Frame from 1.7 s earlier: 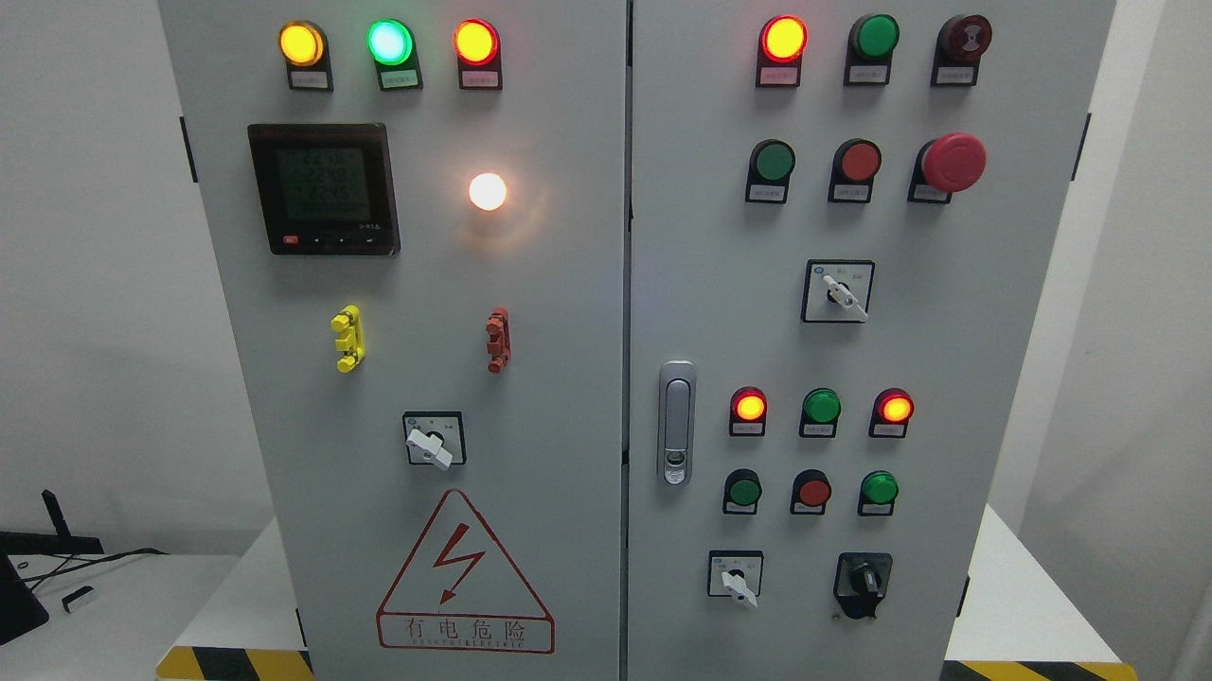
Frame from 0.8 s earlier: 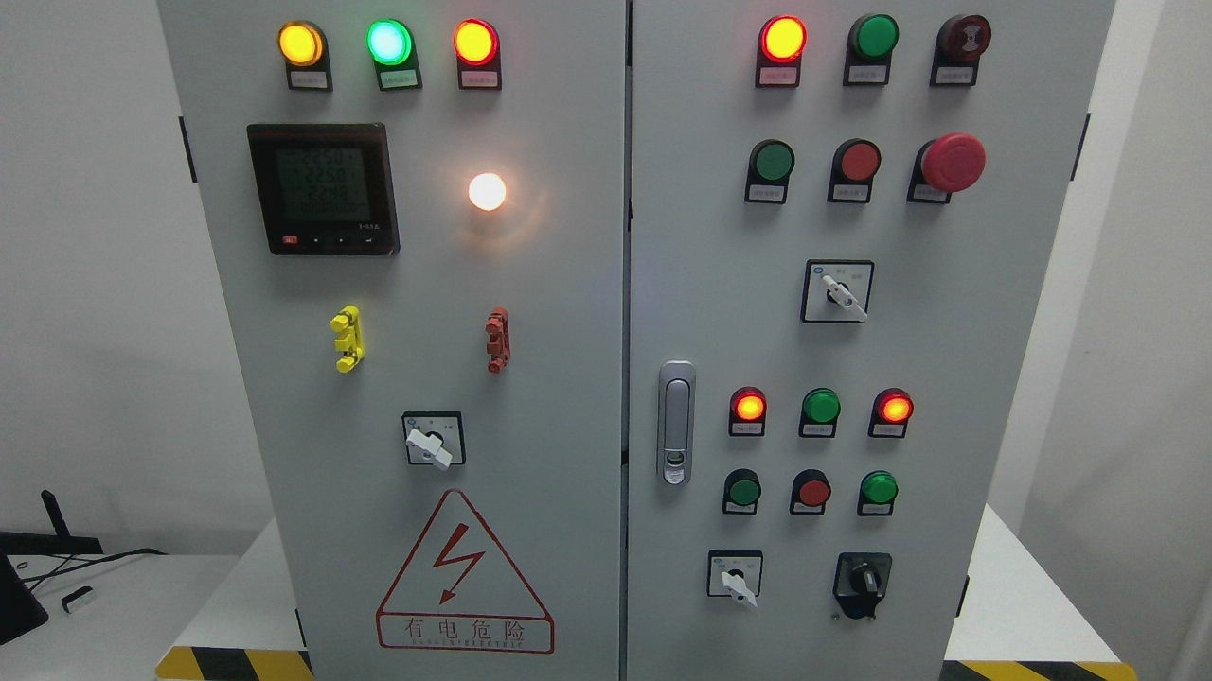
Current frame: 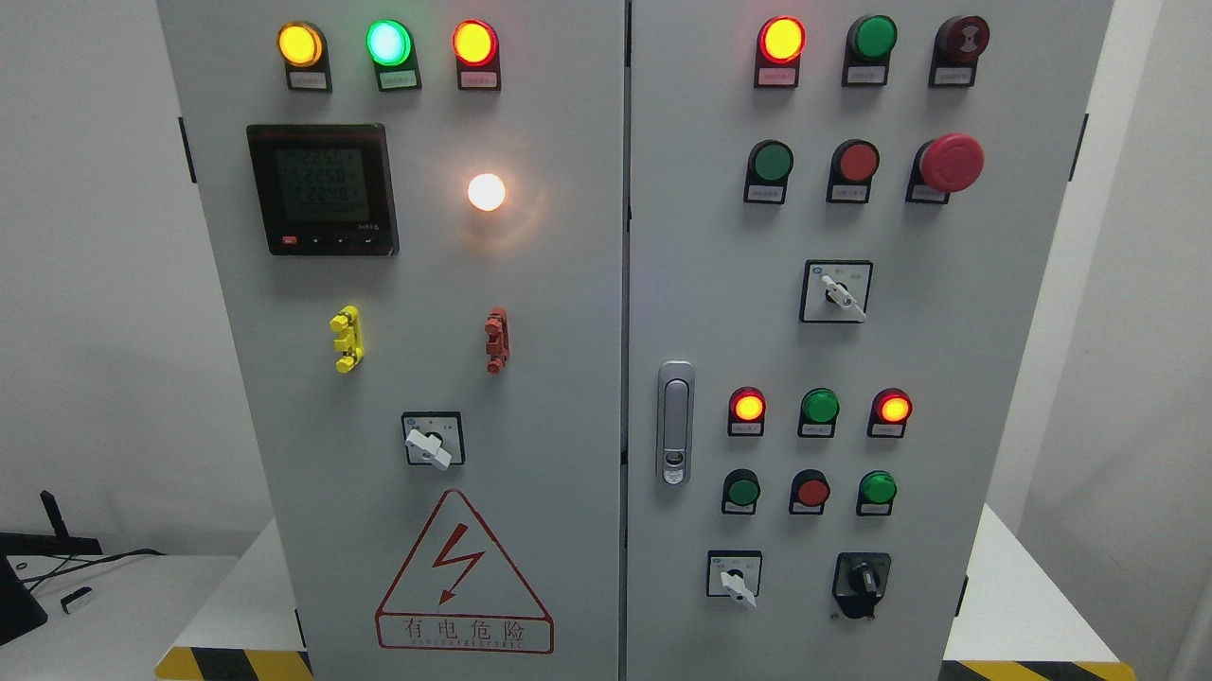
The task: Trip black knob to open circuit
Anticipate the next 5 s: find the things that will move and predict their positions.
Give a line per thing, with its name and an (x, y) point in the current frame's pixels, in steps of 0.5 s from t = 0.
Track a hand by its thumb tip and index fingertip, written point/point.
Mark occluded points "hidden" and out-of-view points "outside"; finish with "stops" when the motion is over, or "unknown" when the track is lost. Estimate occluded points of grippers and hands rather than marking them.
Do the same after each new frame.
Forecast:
right robot hand: outside outside outside outside outside outside outside (892, 679)/(915, 659) (874, 679)/(895, 671) (868, 679)/(891, 675) (864, 679)/(888, 660)

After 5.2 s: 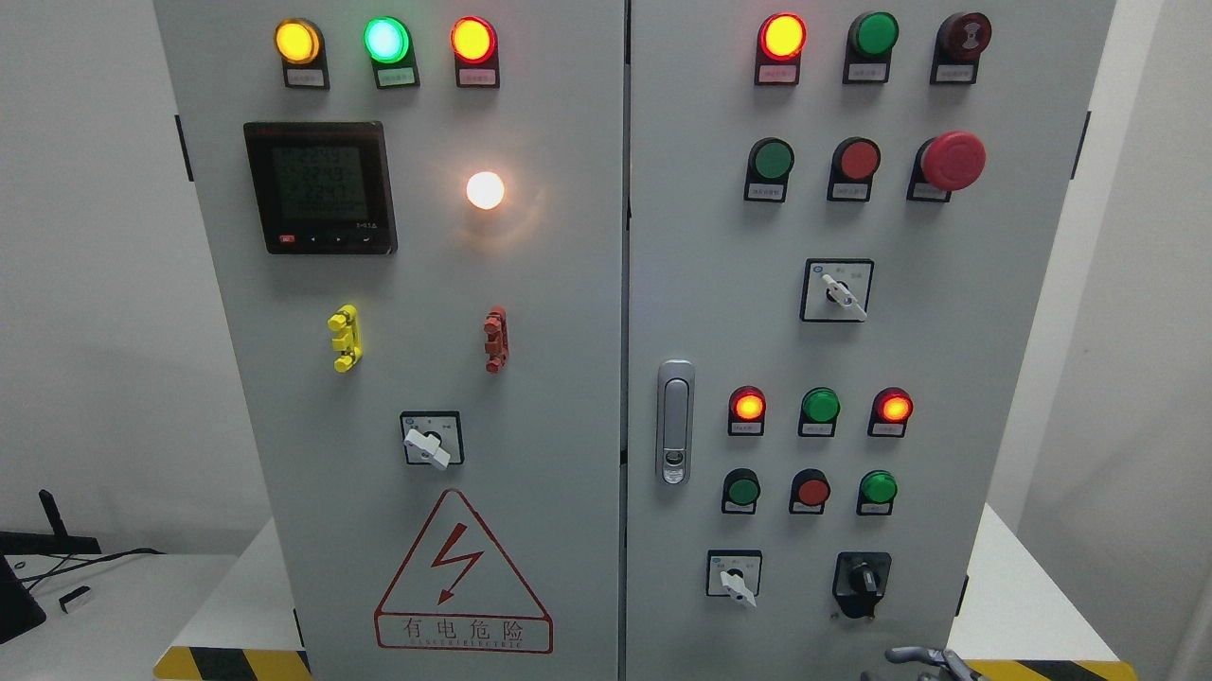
black rotary knob: (865, 583) (865, 583) (865, 583) (865, 583) (865, 583) (865, 583) (861, 582) (855, 581) (849, 580) stops
right robot hand: (864, 675)/(888, 655) (869, 640)/(893, 623) (874, 614)/(896, 600) (875, 612)/(896, 601) (873, 616)/(893, 605) (869, 614)/(887, 602) (857, 614)/(878, 603) (844, 616)/(867, 604) (832, 616)/(856, 605) (825, 615)/(848, 603) (823, 614)/(846, 600)

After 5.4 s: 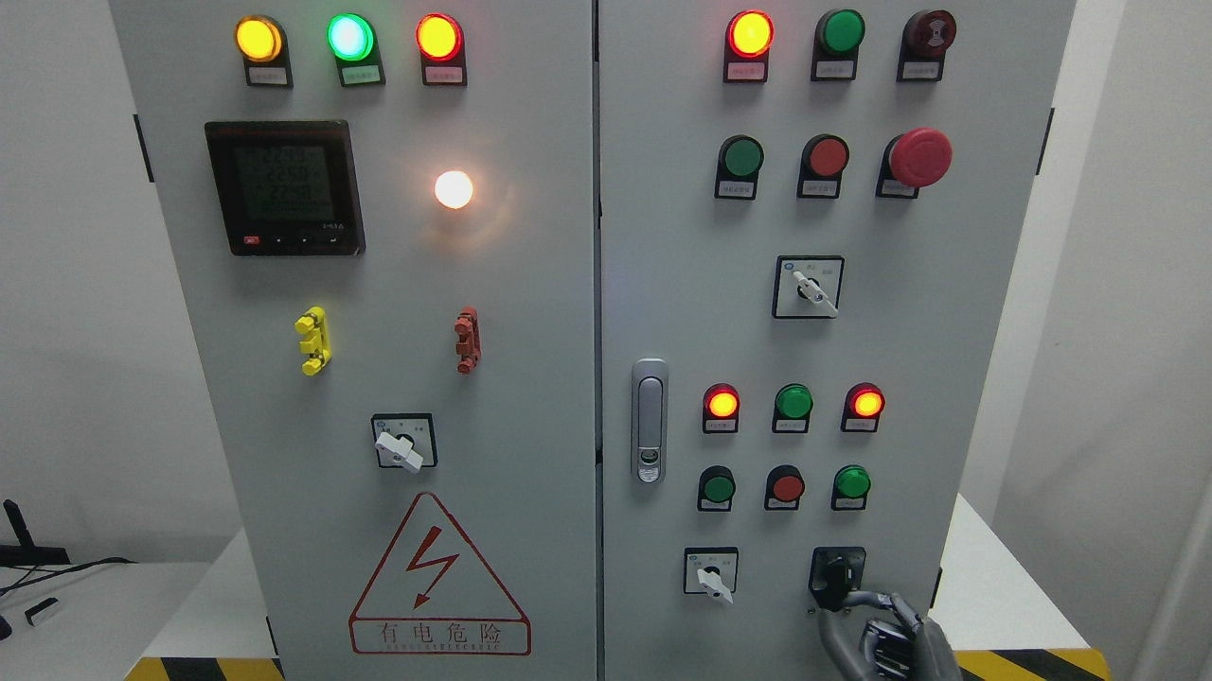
right robot hand: (822, 613)/(845, 598) (810, 614)/(833, 598) (799, 616)/(817, 602) (798, 618)/(815, 604) (801, 619)/(818, 606) (809, 620)/(826, 610) (821, 622)/(838, 612) (836, 621)/(854, 605) (855, 626)/(870, 608) (879, 659)/(894, 643) outside

